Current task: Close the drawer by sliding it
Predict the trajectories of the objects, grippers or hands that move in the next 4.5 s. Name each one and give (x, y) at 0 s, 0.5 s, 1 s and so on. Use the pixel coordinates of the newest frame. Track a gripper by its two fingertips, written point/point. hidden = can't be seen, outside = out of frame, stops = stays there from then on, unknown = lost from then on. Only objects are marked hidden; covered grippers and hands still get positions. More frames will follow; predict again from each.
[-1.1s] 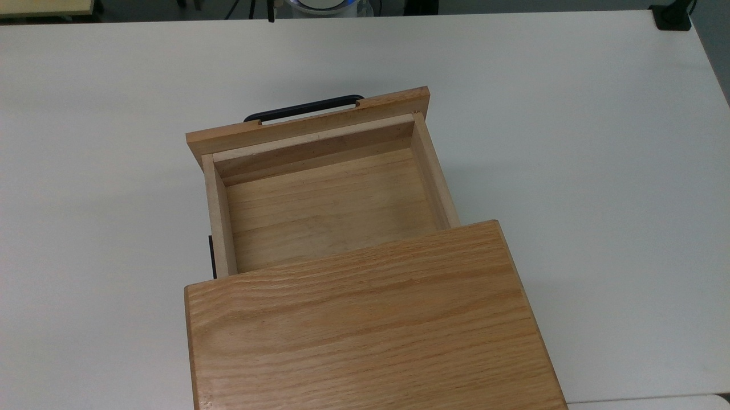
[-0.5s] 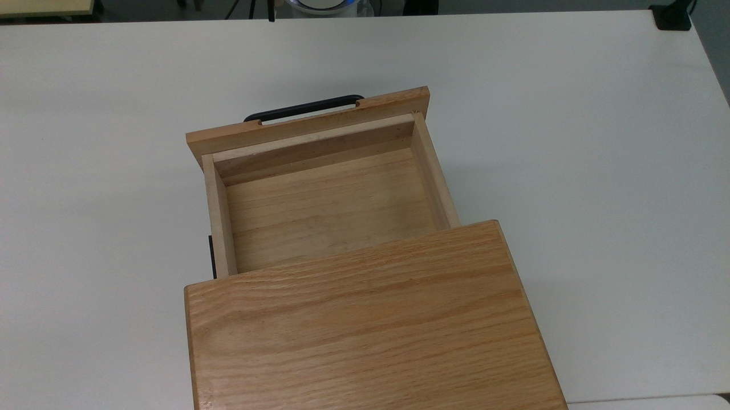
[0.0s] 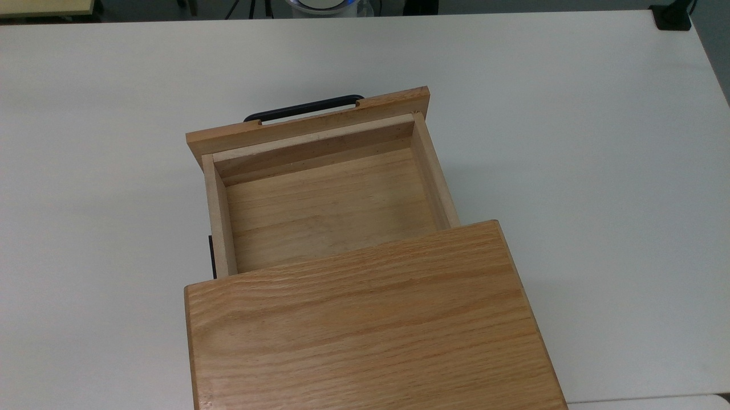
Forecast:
wooden drawer with black handle: (326, 198) (326, 198) (327, 201) (331, 219) (341, 265) (351, 310) (358, 338) stops
gripper: (199, 14)/(266, 14) (222, 49)/(280, 47) (294, 98)/(295, 98) (317, 130)/(317, 130) (315, 176)/(316, 176) (324, 222)/(324, 222) (328, 250)/(328, 250) (304, 216)/(304, 216) (272, 77)/(273, 77) (260, 23)/(296, 25)

